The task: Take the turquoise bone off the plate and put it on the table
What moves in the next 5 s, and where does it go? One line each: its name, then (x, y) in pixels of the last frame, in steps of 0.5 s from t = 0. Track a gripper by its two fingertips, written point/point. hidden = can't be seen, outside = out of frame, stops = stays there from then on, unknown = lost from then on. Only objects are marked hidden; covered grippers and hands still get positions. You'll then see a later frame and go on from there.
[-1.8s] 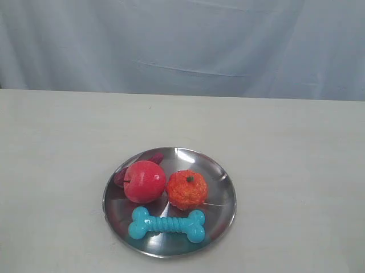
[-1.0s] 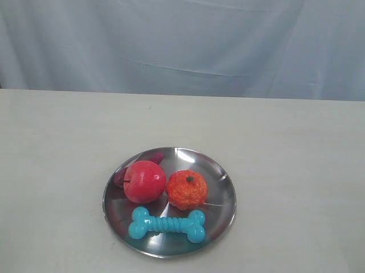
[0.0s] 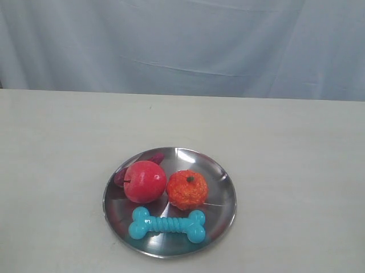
robot's right gripper: outside (345, 186)/(345, 186) (254, 179)/(254, 179) (185, 170)/(185, 169) (172, 193)/(172, 193) (173, 214)/(183, 187) (174, 225)/(179, 197) (168, 231)/(171, 204) (162, 233)/(167, 206) (163, 238)/(167, 211) (162, 235)/(166, 216)

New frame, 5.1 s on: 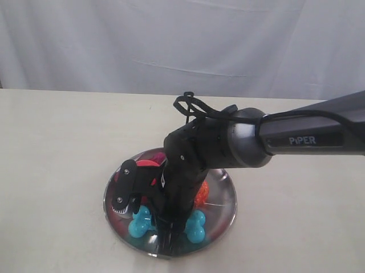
turquoise toy bone: (167, 224) (164, 212) (221, 165) (279, 117) (313, 121) (292, 157) (273, 185) (268, 186) (261, 191) (256, 195) (255, 196)
robot's right gripper: (162, 233)/(165, 217) (158, 219)/(161, 202) (161, 156)/(172, 140) (264, 114)/(281, 104) (311, 126)/(331, 122) (292, 167)/(309, 166) (266, 182)/(281, 182) (261, 182)/(275, 182) (252, 185)/(267, 184) (250, 192)/(264, 191) (249, 191)/(265, 190)

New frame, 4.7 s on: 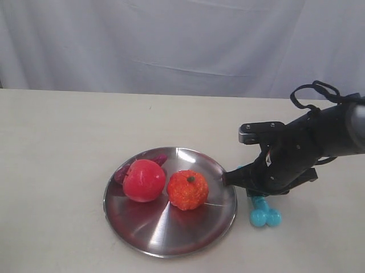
robot's right gripper: (250, 192)/(264, 191) (242, 188)/(269, 187) (283, 144)/(321, 144) (349, 219)/outside outside outside outside outside outside outside outside

